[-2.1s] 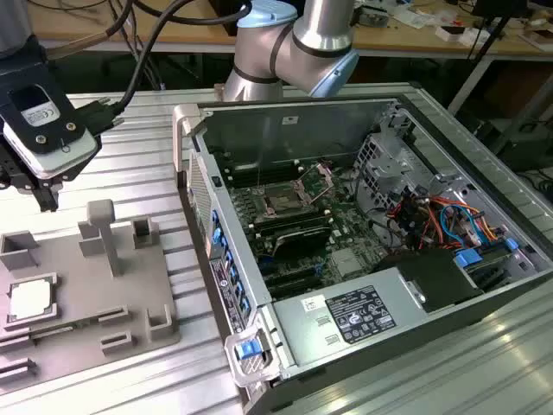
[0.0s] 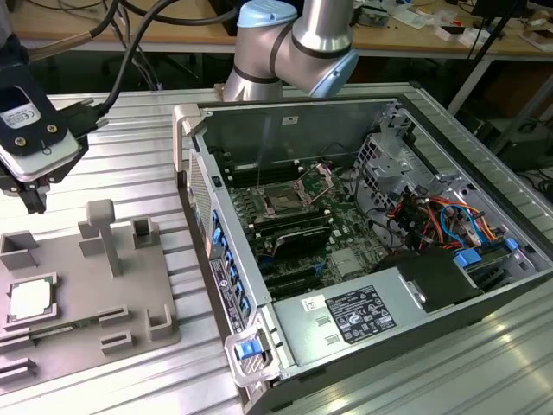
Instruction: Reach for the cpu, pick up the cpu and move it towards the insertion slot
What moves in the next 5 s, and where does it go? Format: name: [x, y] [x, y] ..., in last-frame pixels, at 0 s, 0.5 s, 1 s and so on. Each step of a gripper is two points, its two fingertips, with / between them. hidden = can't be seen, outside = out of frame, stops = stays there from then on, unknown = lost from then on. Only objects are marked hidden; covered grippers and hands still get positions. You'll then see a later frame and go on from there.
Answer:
gripper: [39, 209]/[39, 210] [41, 209]/[24, 212] [42, 209]/[18, 213] [43, 209]/[10, 215] [35, 210]/outside [27, 213]/outside [25, 213]/outside stops

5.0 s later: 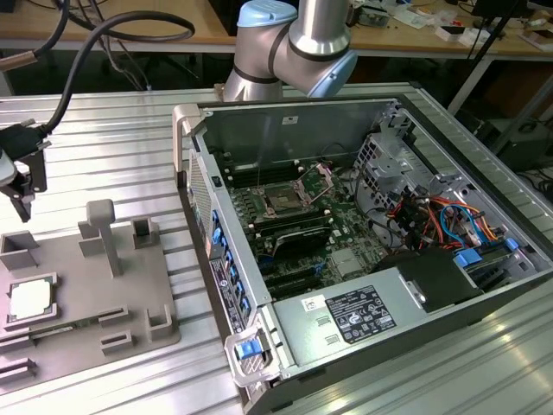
gripper: [24, 217]/outside [26, 228]/outside [29, 243]/outside [32, 259]/outside [35, 274]/outside [37, 287]/outside [38, 293]/outside [38, 293]/outside stops

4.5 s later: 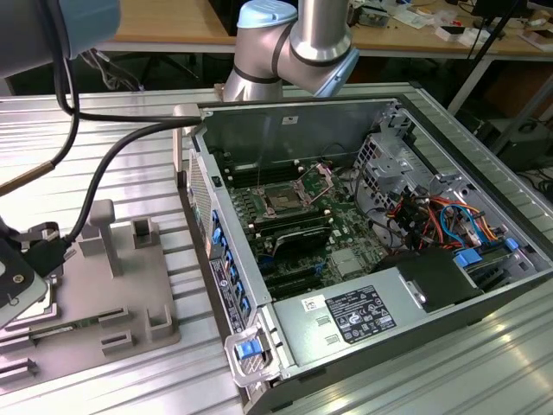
gripper: [40, 296]/outside [41, 297]/outside [42, 296]/outside [42, 296]/outside [43, 295]/outside [44, 295]/outside [44, 295]/outside [44, 295]/outside [44, 293]/outside [45, 287]/outside [48, 286]/outside

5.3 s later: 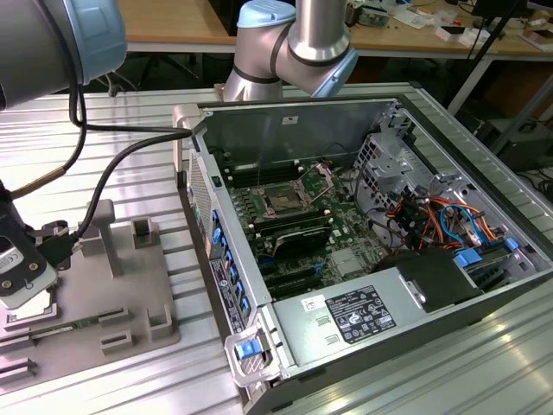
gripper: [49, 287]/outside [51, 288]/outside [52, 289]/outside [54, 289]/outside [55, 287]/[1, 300] [54, 290]/[1, 302] [56, 292]/[3, 304] stops

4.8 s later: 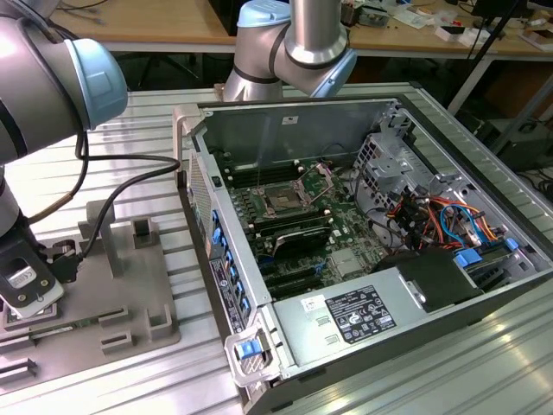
square silver CPU: [30, 299] [30, 299] [30, 299] [30, 299] [30, 299] [30, 299] [30, 299] [30, 299] [27, 294] [23, 289] [19, 284]

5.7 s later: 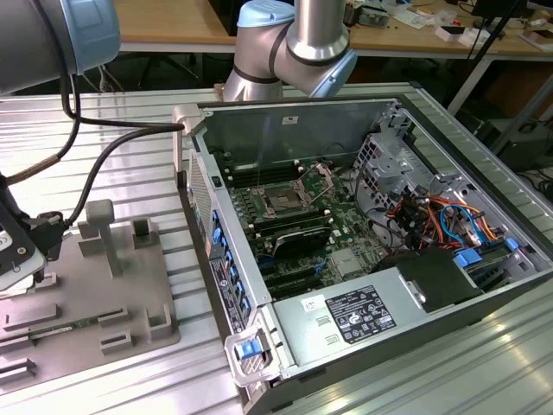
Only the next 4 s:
square silver CPU: [14, 278] [13, 276] [12, 275] [11, 273] [10, 272] [9, 271] stops
gripper: [39, 278]/outside [39, 277]/outside [38, 276]/outside [37, 273]/outside [36, 272]/outside [35, 271]/outside stops

